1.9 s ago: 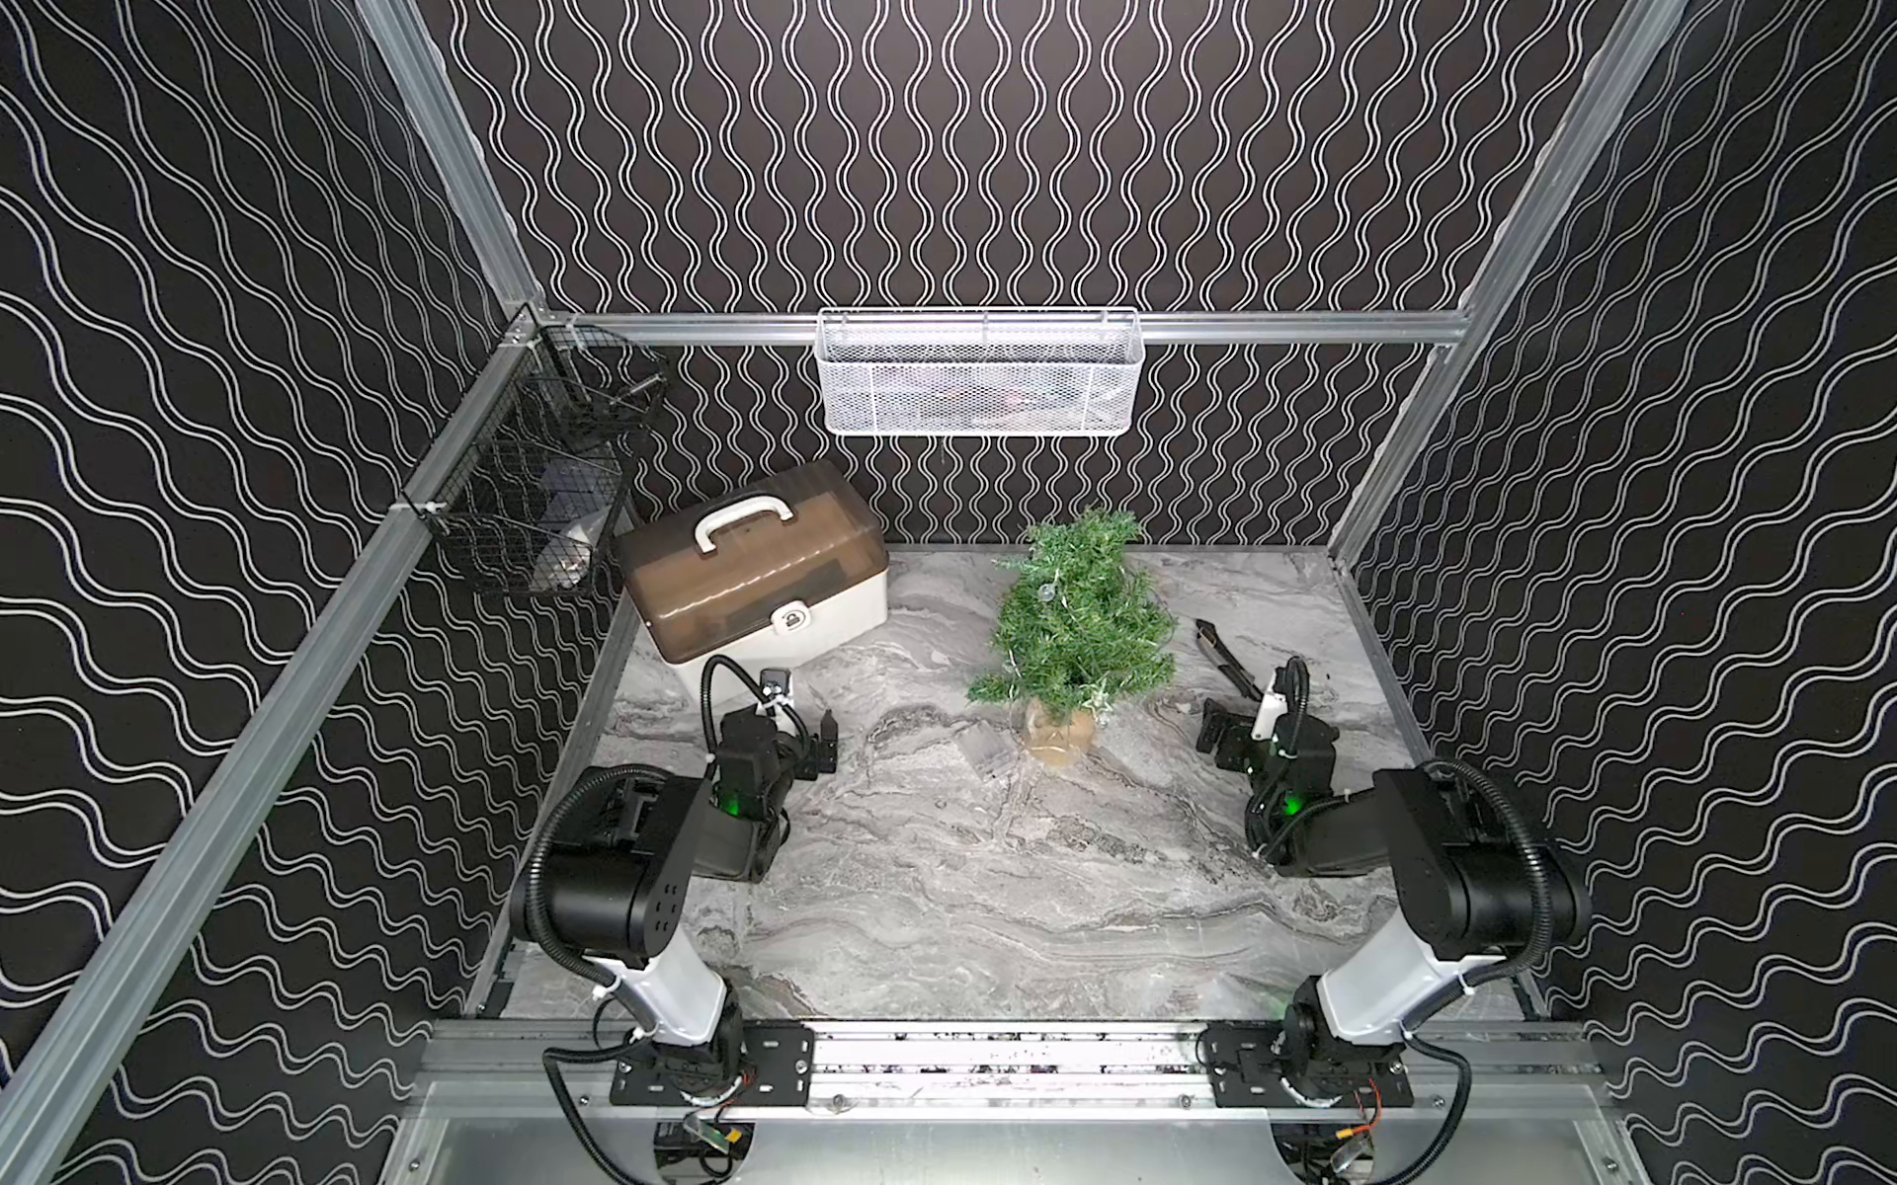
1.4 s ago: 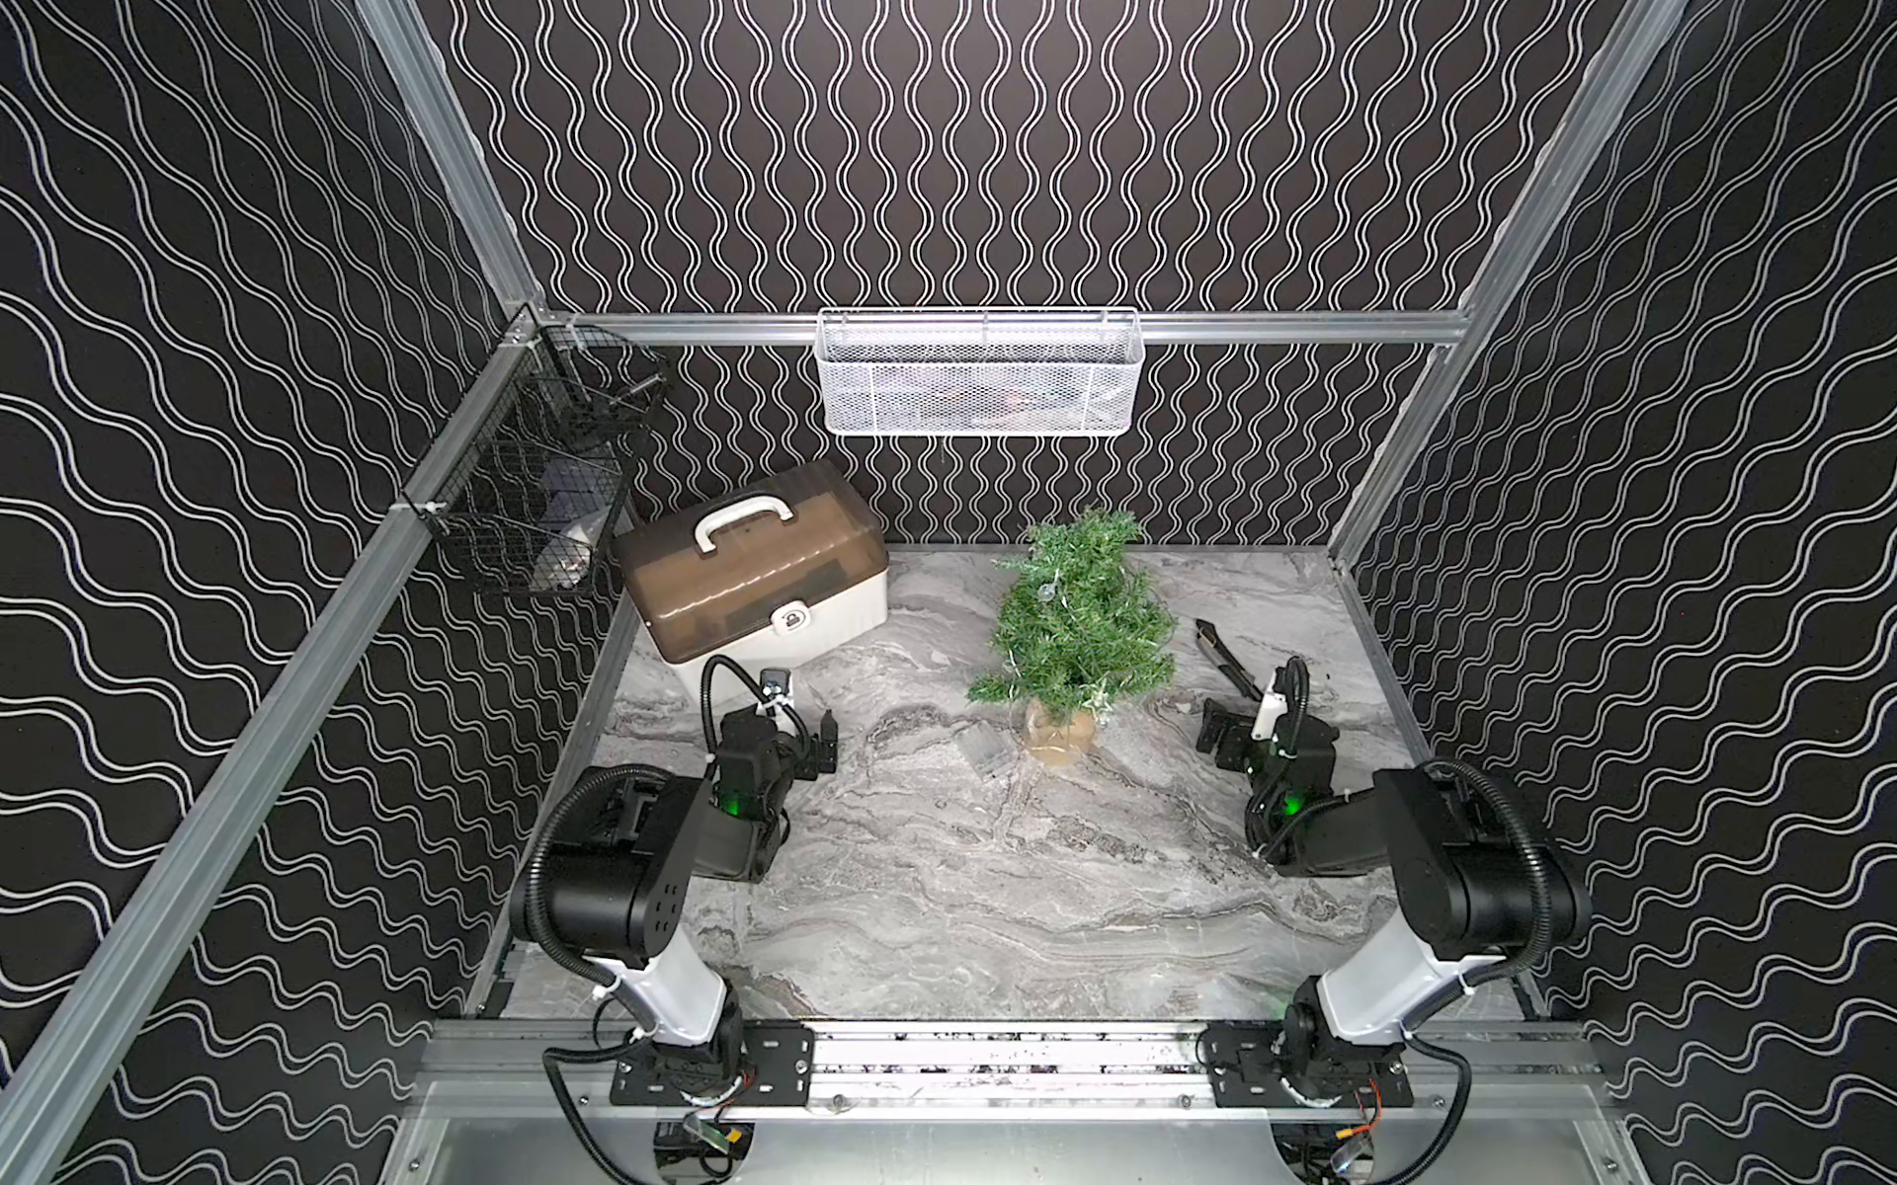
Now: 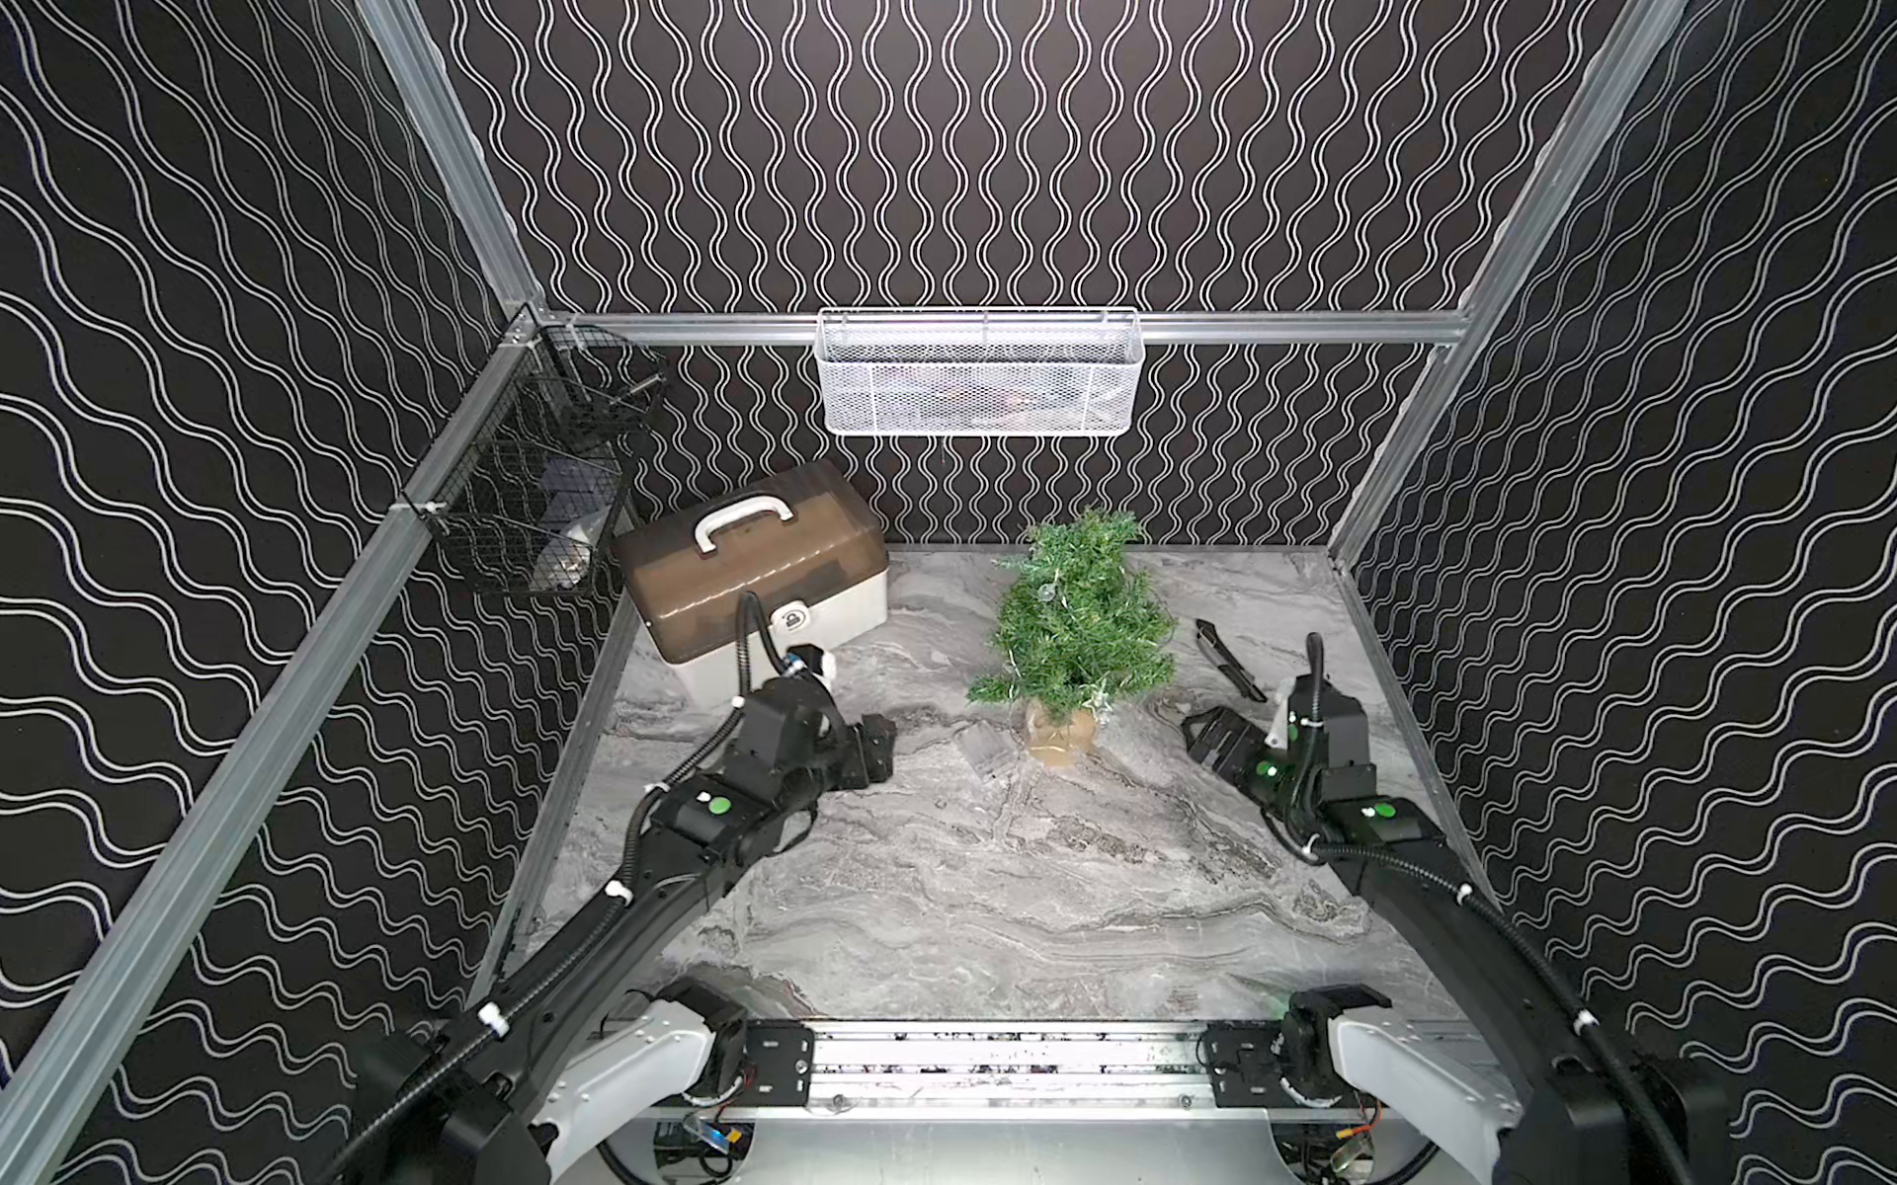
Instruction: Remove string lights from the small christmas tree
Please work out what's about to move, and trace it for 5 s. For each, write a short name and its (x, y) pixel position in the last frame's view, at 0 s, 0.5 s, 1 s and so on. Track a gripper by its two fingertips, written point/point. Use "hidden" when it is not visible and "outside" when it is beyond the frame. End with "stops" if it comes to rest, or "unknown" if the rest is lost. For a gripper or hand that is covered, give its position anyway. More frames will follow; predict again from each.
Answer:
robot's left gripper: (833, 733)/(895, 728) (895, 754)/(954, 752) stops
robot's right gripper: (1187, 724)/(1244, 763) (1126, 765)/(1160, 771) (1096, 735)/(1120, 736) (1092, 717)/(1112, 718) (1096, 711)/(1108, 711) (1110, 715)/(1121, 715) (1124, 695)/(1135, 695) (1105, 732)/(1119, 731) (1090, 711)/(1103, 709) (1098, 704)/(1101, 704) (1126, 693)/(1127, 693)

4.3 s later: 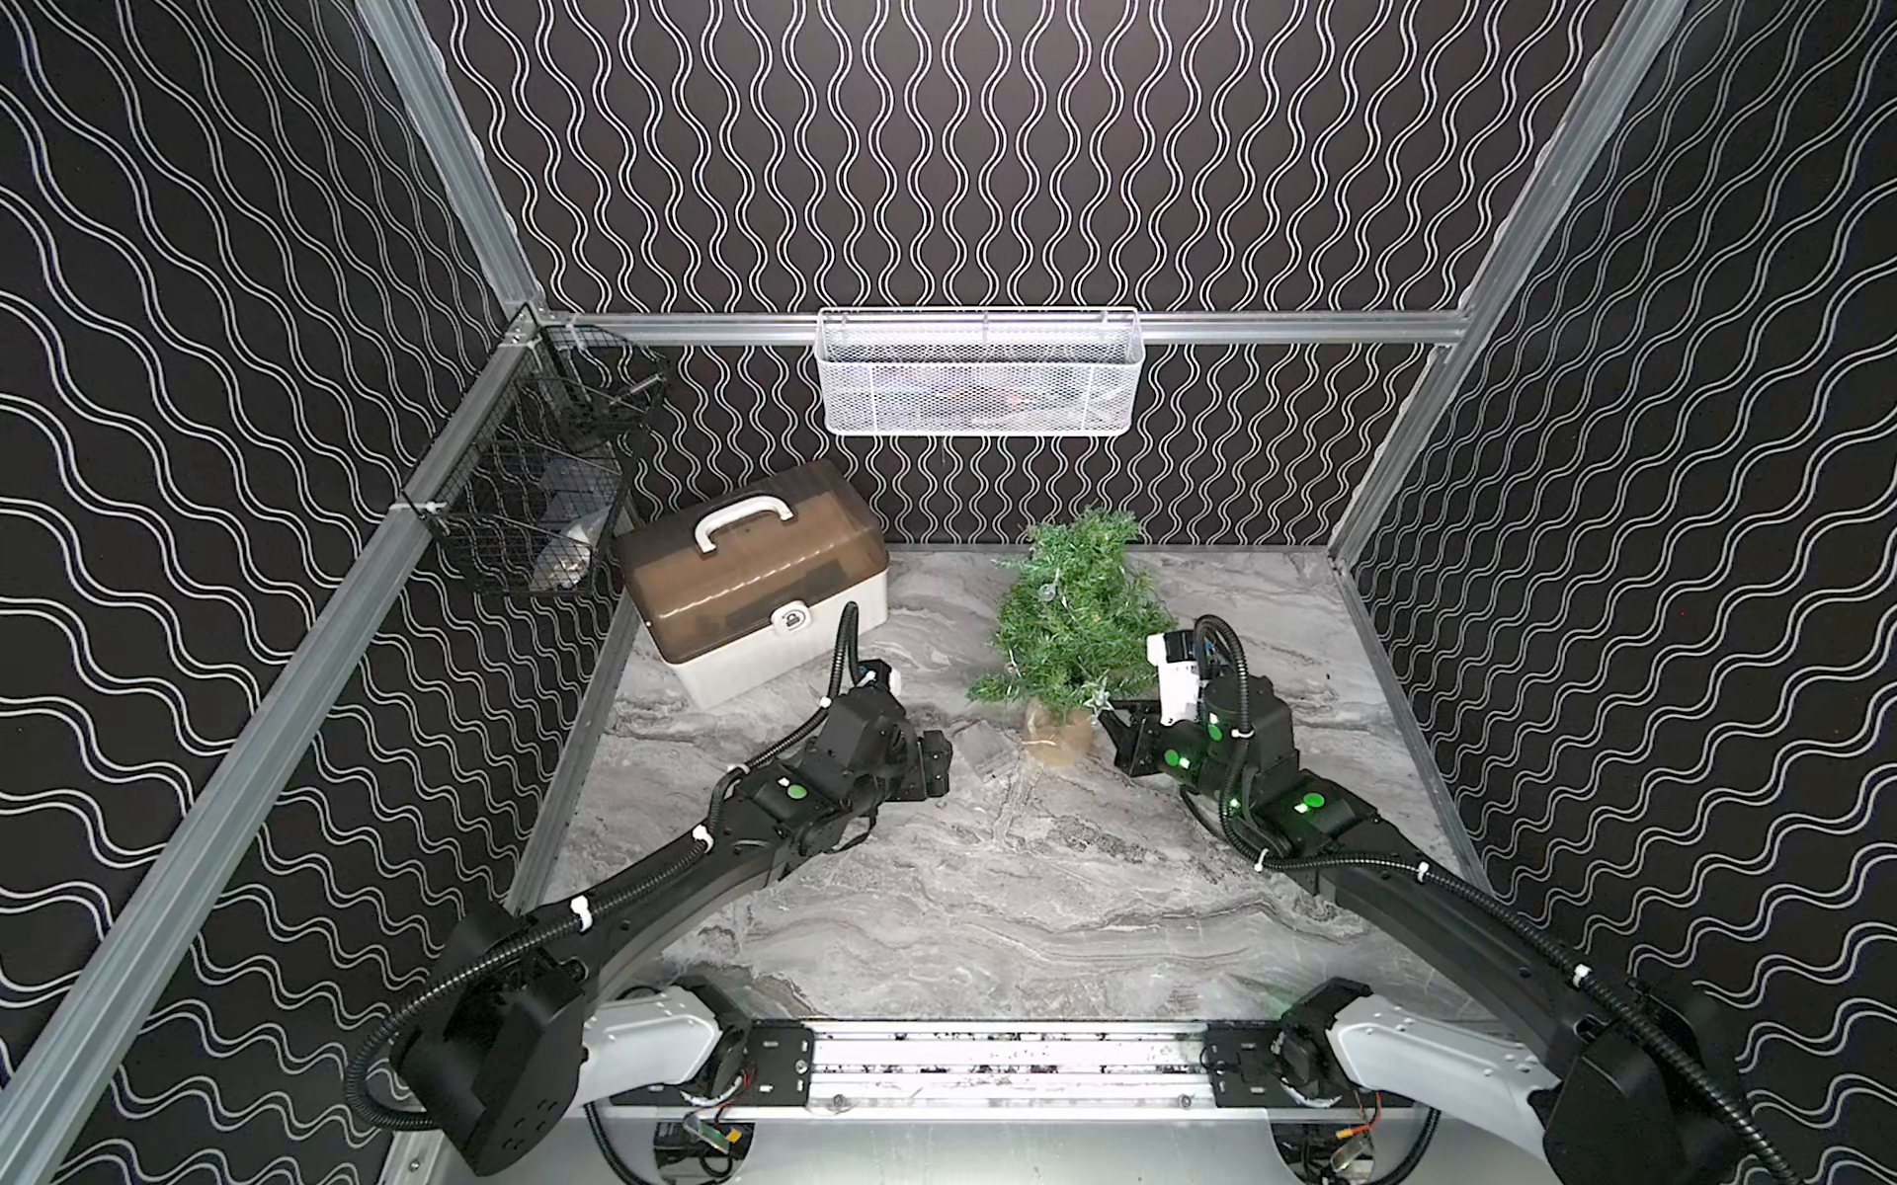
clear string lights: (1076, 631) (1076, 634) (1072, 636) (1056, 651) (1019, 640) (997, 601) (1009, 565) (1008, 560) (1047, 537) (1139, 535) (1184, 609)
robot's left gripper: (891, 753)/(951, 750) (889, 753)/(949, 751) (885, 752)/(946, 750) (871, 738)/(933, 731) (826, 724)/(885, 703) (831, 730)/(888, 709) (854, 723)/(906, 704) (863, 698)/(915, 680) (867, 692)/(920, 674) stops
robot's right gripper: (1096, 707)/(1101, 707) (1117, 704)/(1118, 704) (1095, 675)/(1096, 674) (1050, 769)/(1051, 768) (938, 648)/(940, 647) (865, 494)/(867, 494) (920, 413)/(922, 412) (910, 400)/(912, 400) (1020, 345)/(1022, 345) (1250, 349)/(1252, 350) (1338, 479)/(1340, 480)

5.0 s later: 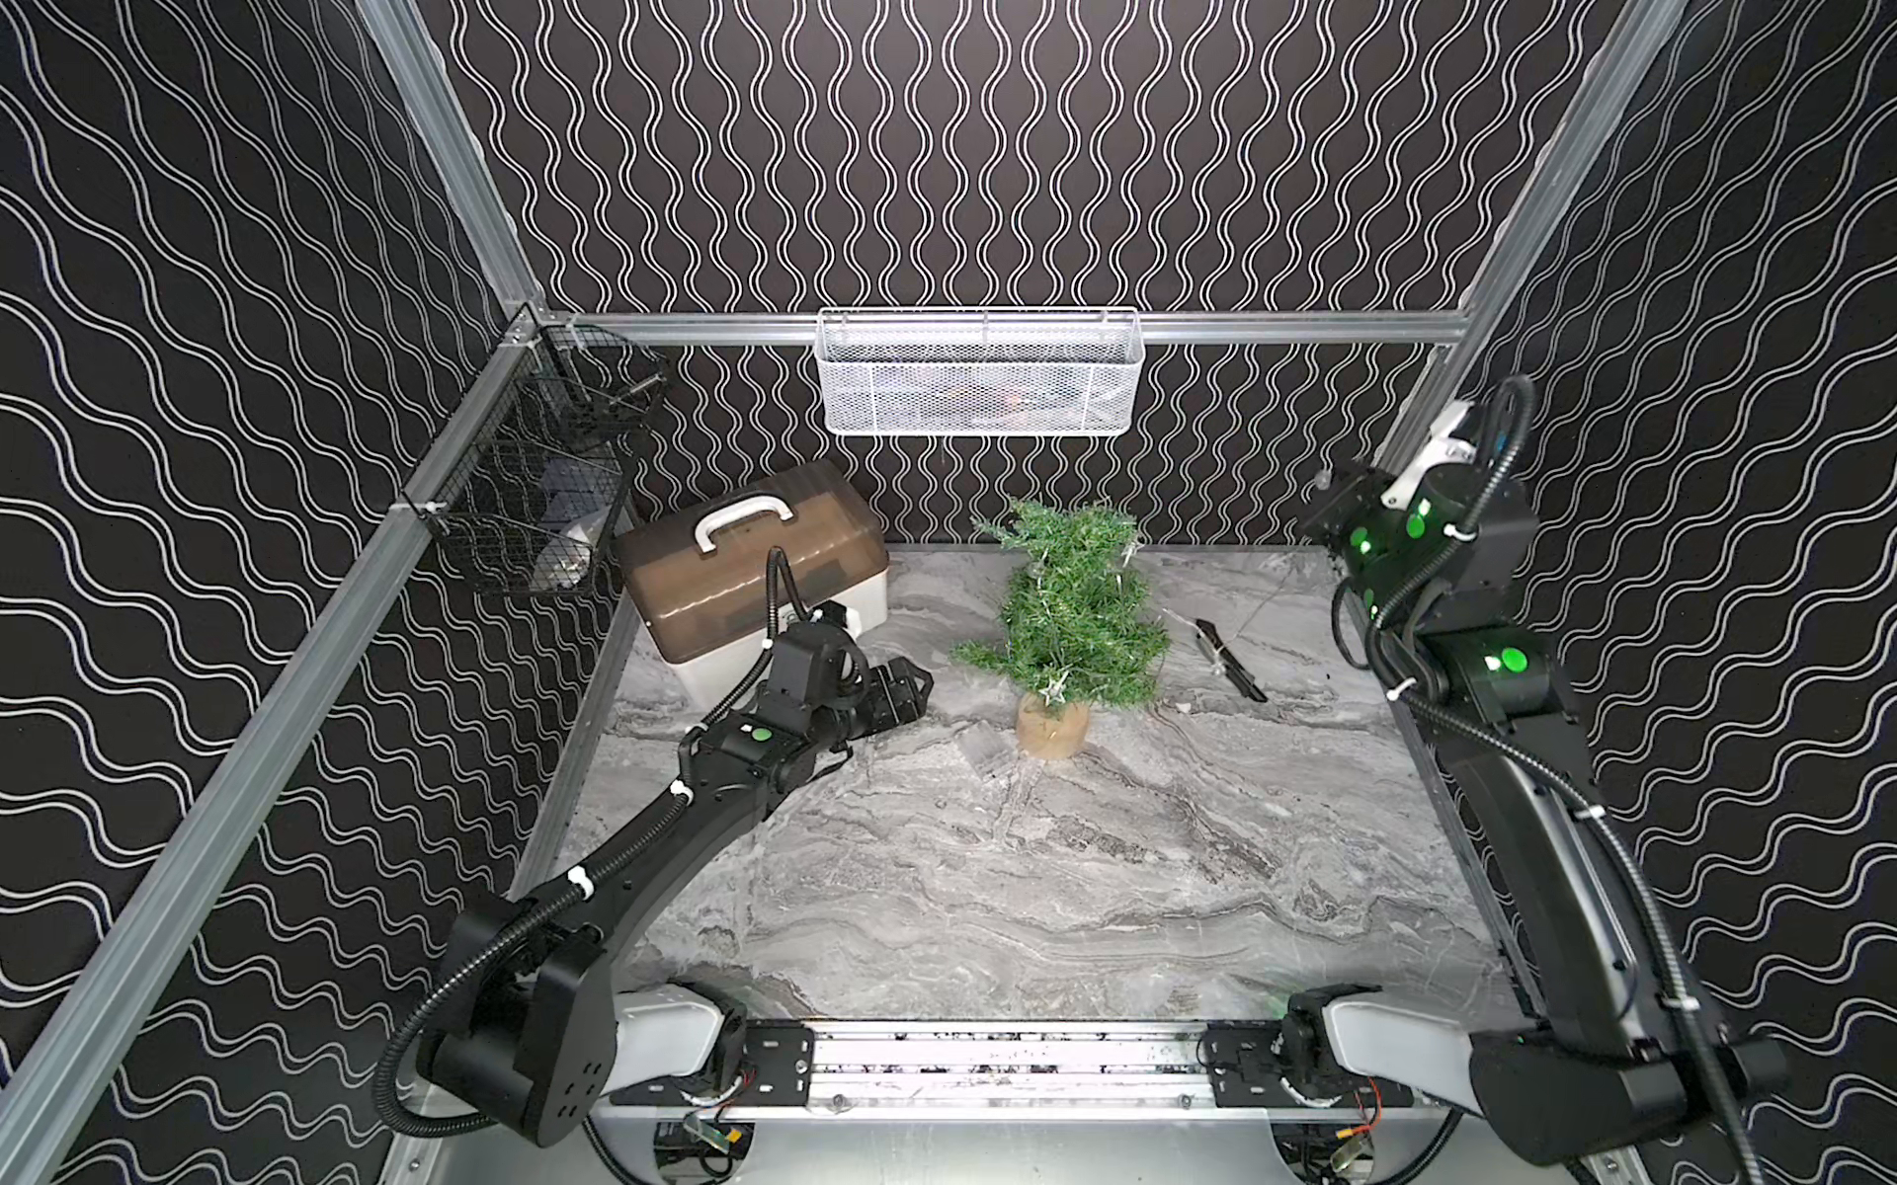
clear string lights: (1186, 604) (1156, 670) (1156, 684) (1150, 686) (1152, 678) (1159, 662) (1166, 646) (1159, 663) (1149, 681) stops
robot's right gripper: (1342, 466)/(1344, 467) (1244, 686)/(1246, 687) (1241, 723)/(1243, 725) (1176, 715)/(1215, 742) (1156, 674)/(1189, 689) (1211, 626)/(1213, 627) (1256, 511)/(1258, 513) (1222, 560)/(1229, 564) (1153, 684)/(1198, 701) (1149, 659)/(1194, 670) (1139, 652)/(1181, 661)

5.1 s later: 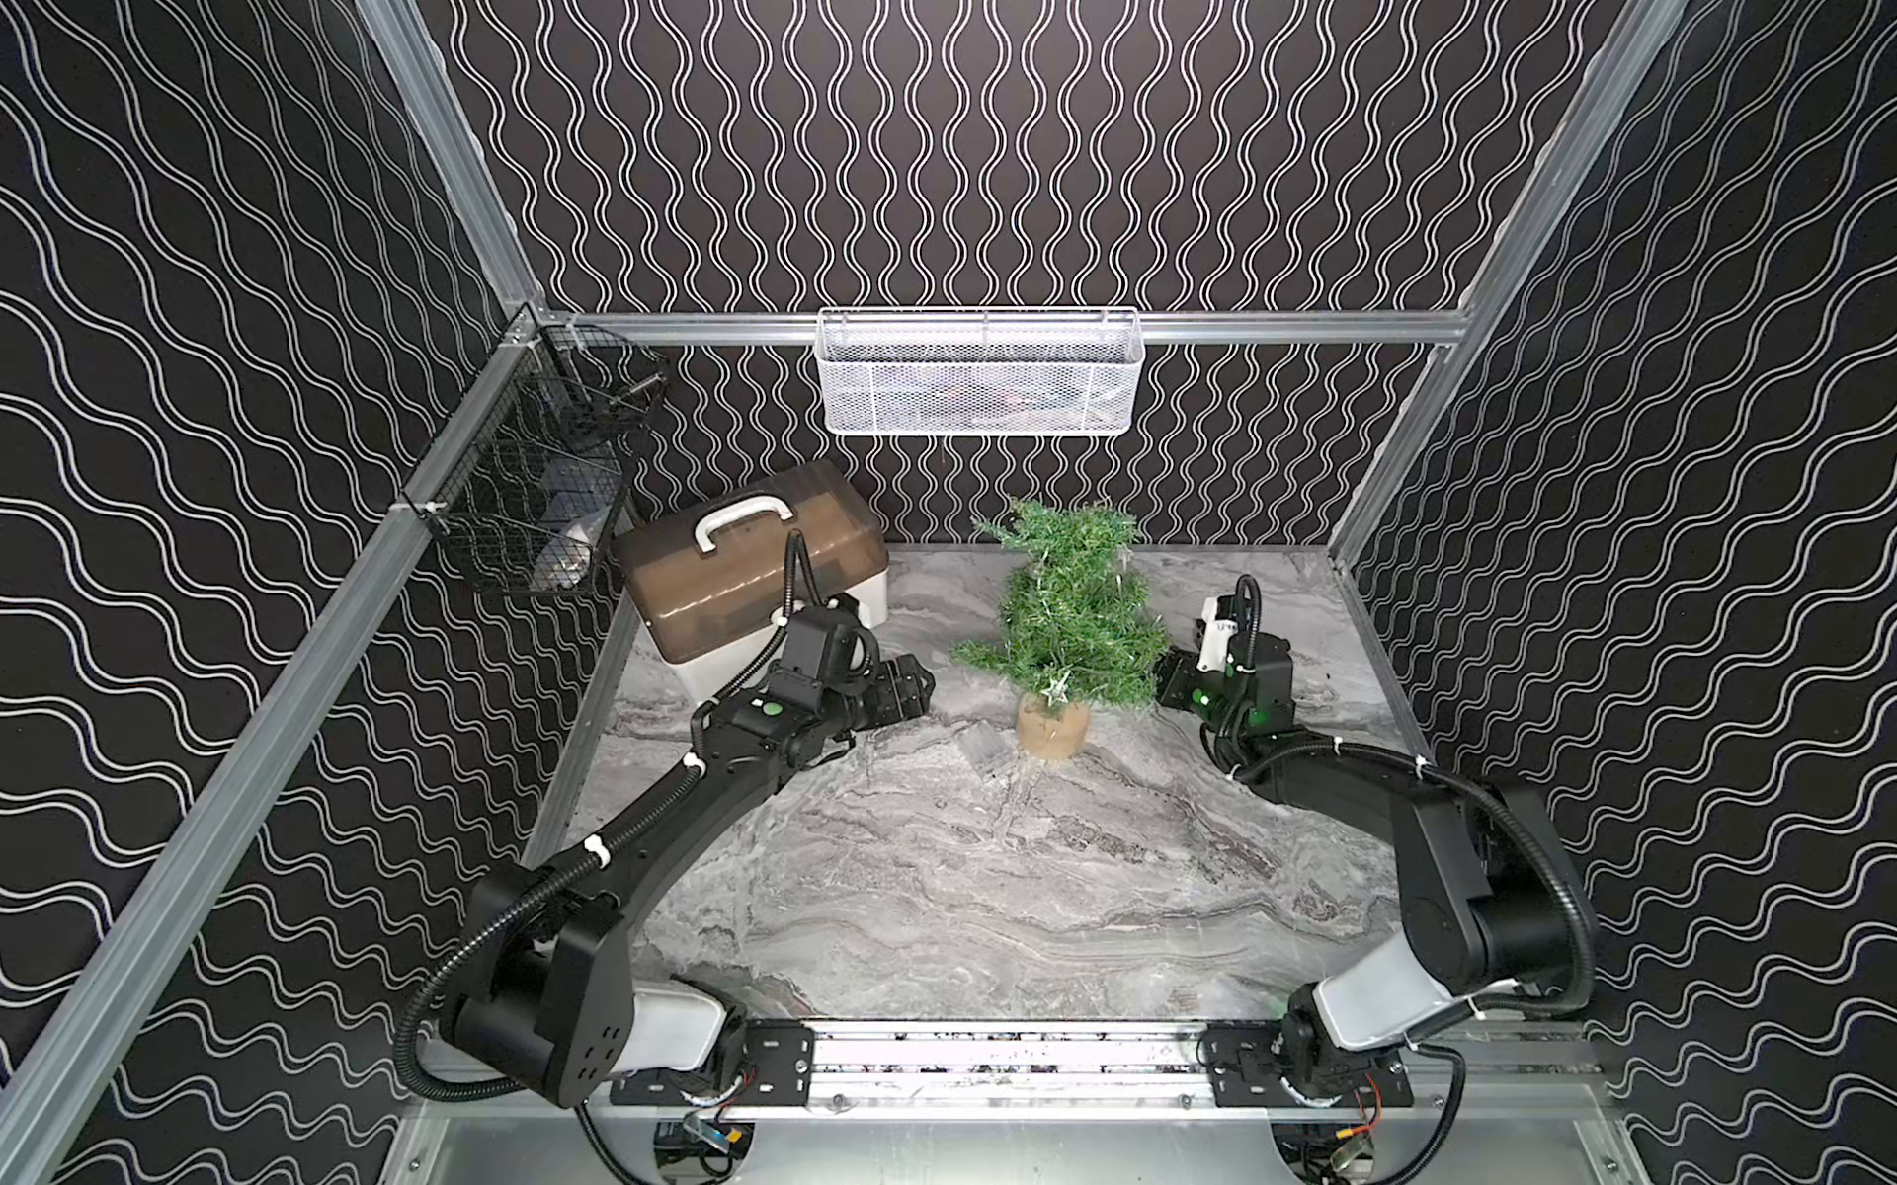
clear string lights: (1147, 681) (1147, 679) (1152, 669) (1153, 671) (1155, 659) (1164, 648) (1177, 672) (1170, 717) (1144, 754) stops
robot's left gripper: (878, 695)/(934, 681) (877, 686)/(933, 673) (878, 684)/(933, 671) (876, 687)/(932, 674) (876, 686)/(932, 673) (877, 692)/(932, 679) (883, 690)/(937, 676) (881, 697)/(933, 684) (944, 731)/(991, 727) (1057, 792)/(1100, 801) (1106, 781)/(1142, 785)
robot's right gripper: (1140, 650)/(1179, 658) (1178, 632)/(1181, 632) (1212, 567)/(1213, 567) (1215, 568)/(1217, 569) (1214, 570)/(1216, 571) (1213, 465)/(1215, 466) (1263, 525)/(1265, 526) (1241, 697)/(1243, 698) (1131, 761)/(1133, 761) (1149, 762)/(1151, 761) (1164, 771)/(1165, 771)

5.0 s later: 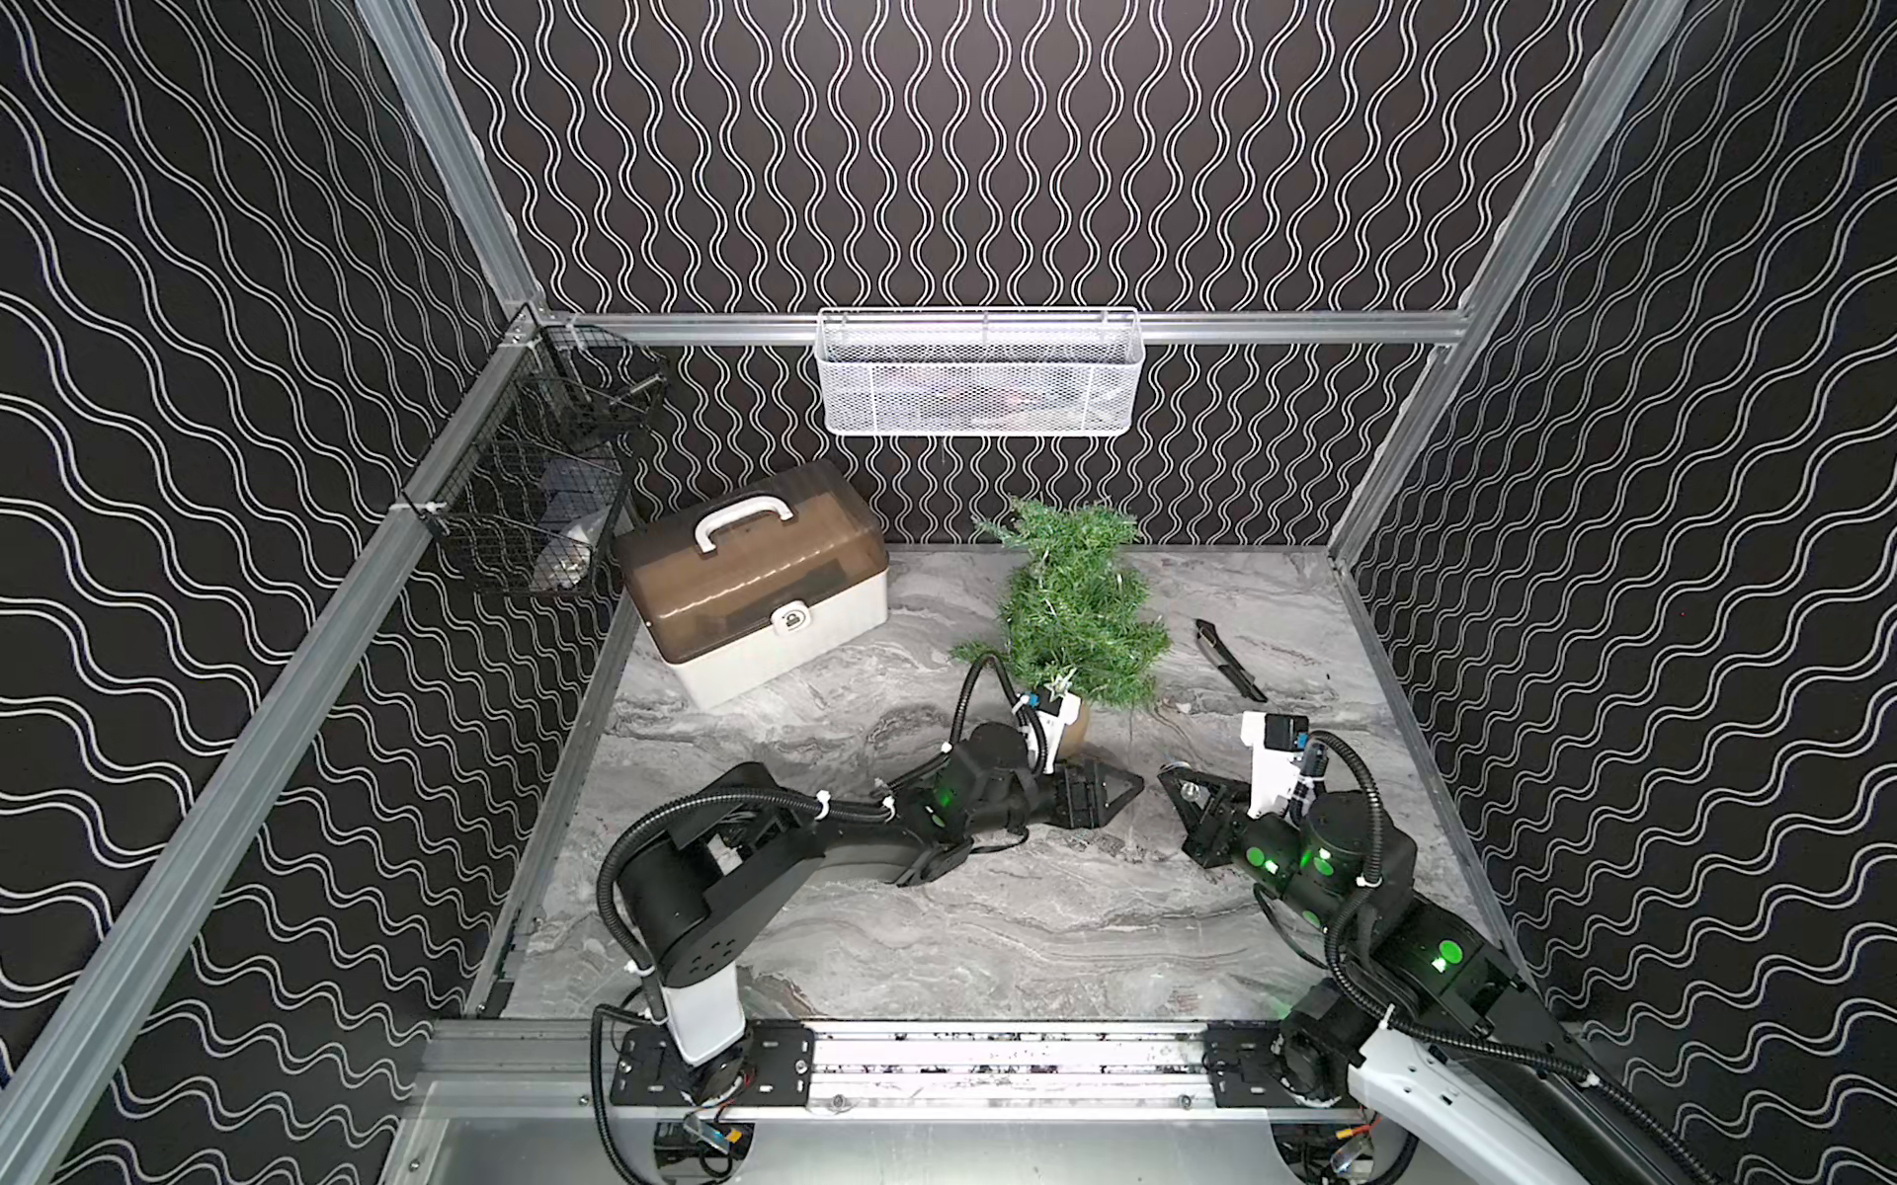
clear string lights: (1150, 767) (1150, 767) (1150, 771) (1150, 773) (1152, 771) (1158, 773) (1151, 764) (1111, 754) (954, 776) (883, 661) (863, 557)
robot's left gripper: (1106, 781)/(1142, 785) (1133, 791)/(1153, 793) (1134, 765)/(1137, 765) (1139, 763)/(1142, 764) (1141, 761)/(1143, 762) (1165, 735)/(1167, 736) (1205, 703)/(1208, 705) (1150, 665)/(1153, 667) (959, 590)/(962, 591) (874, 487)/(878, 488) (804, 428)/(808, 427)
robot's right gripper: (1164, 771)/(1165, 771) (1163, 774)/(1165, 774) (1167, 792)/(1168, 792) (1163, 791)/(1207, 801) (1163, 778)/(1216, 795) (1171, 798)/(1236, 827) (1202, 748)/(1270, 788) (1209, 724)/(1272, 767) (1195, 686)/(1255, 721) (1100, 609)/(1145, 616) (938, 551)/(987, 524)

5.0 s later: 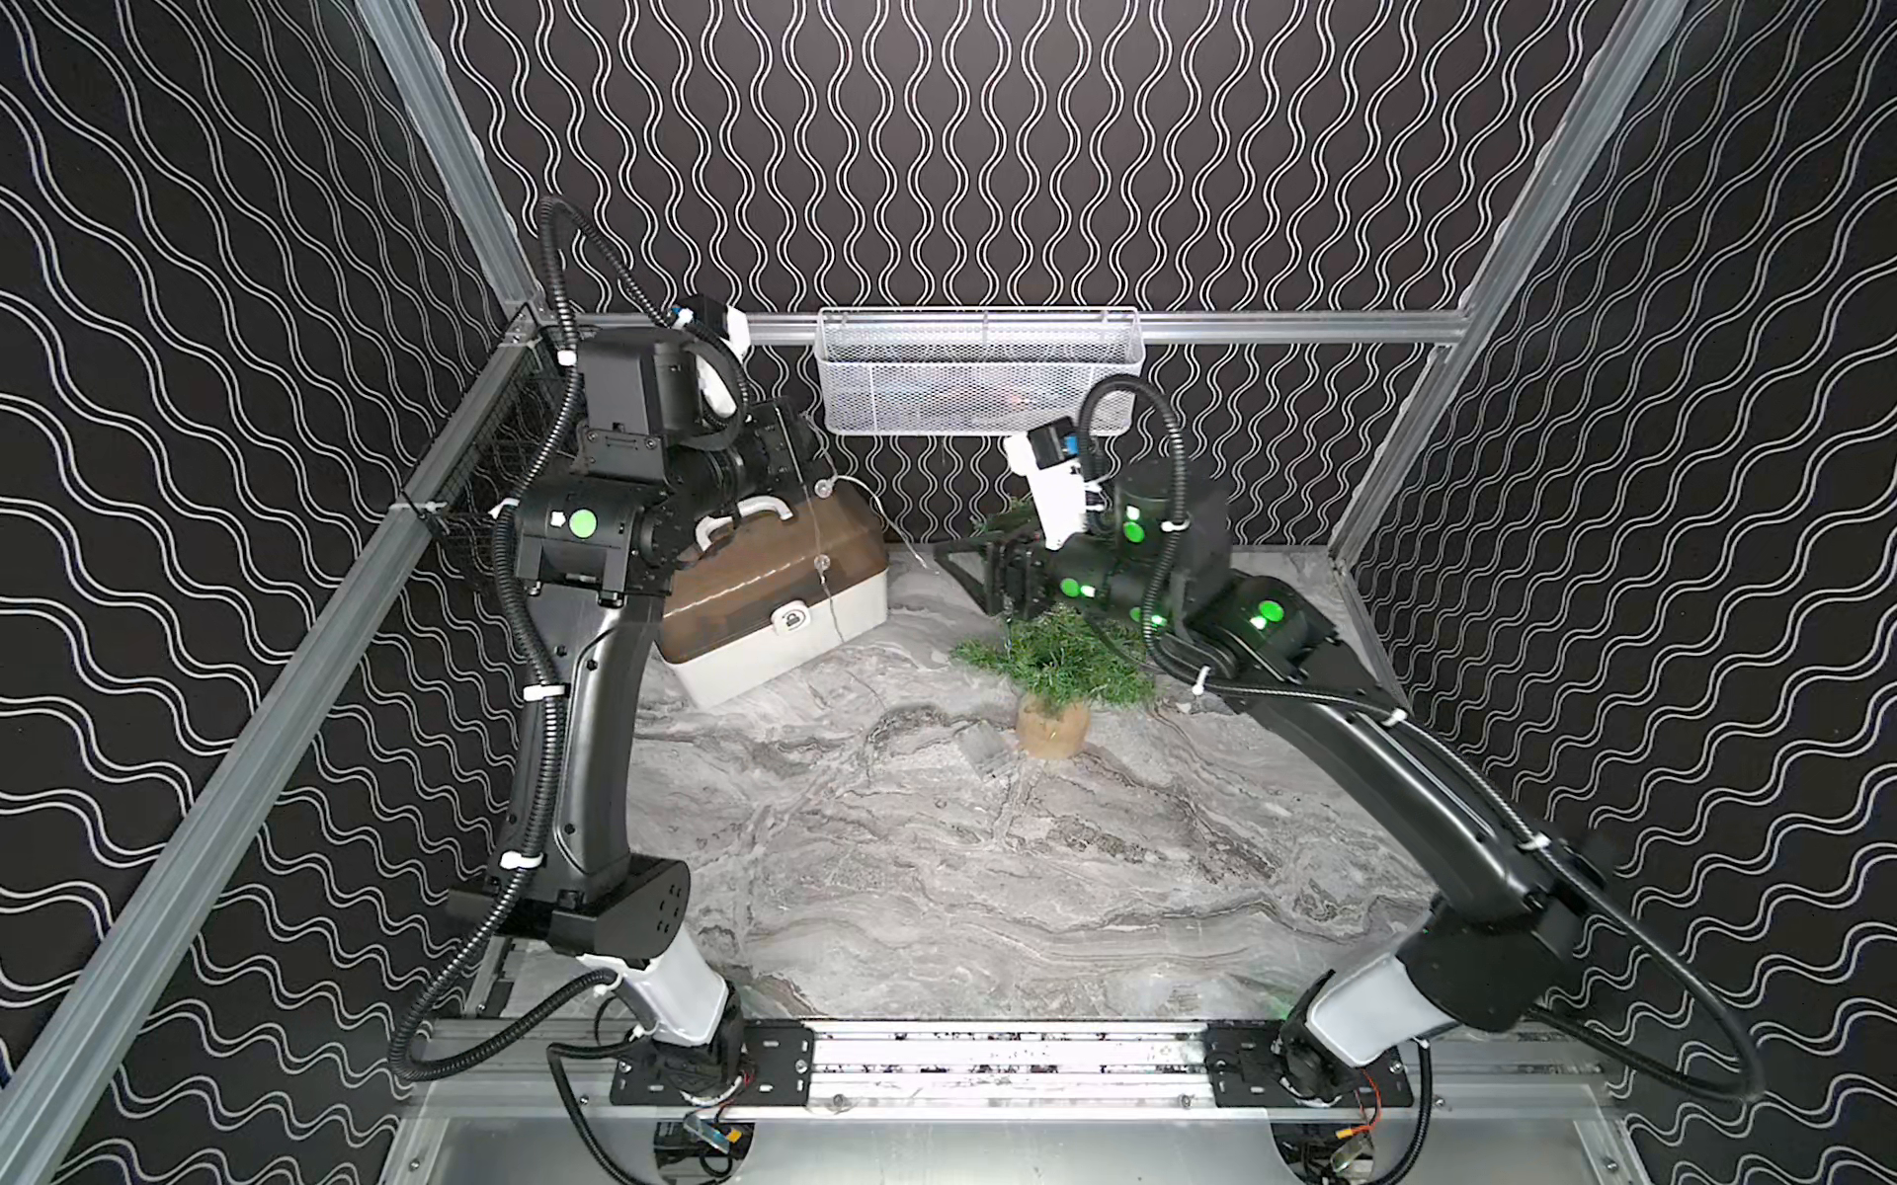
clear string lights: (863, 557) (837, 557) (832, 546) (844, 526) (915, 494) (1023, 443) (1093, 440) (1096, 520) (1088, 646) (1021, 743) (934, 776)
robot's left gripper: (804, 428)/(808, 427) (803, 417)/(806, 416) (782, 405)/(784, 405) (802, 436)/(804, 435) (882, 440)/(884, 440) (984, 425)/(986, 425) (982, 450)/(984, 450) (971, 493)/(973, 493) (979, 605)/(981, 606) (945, 679)/(947, 680) (839, 692)/(841, 691)
robot's right gripper: (938, 551)/(987, 524) (851, 525)/(901, 490) (870, 481)/(876, 477) (894, 395)/(897, 394) (998, 320)/(1002, 319) (1172, 296)/(1177, 296) (1212, 374)/(1217, 374) (1234, 517)/(1239, 516) (1227, 675)/(1229, 675) (1112, 799)/(1114, 799) (991, 849)/(1018, 839)

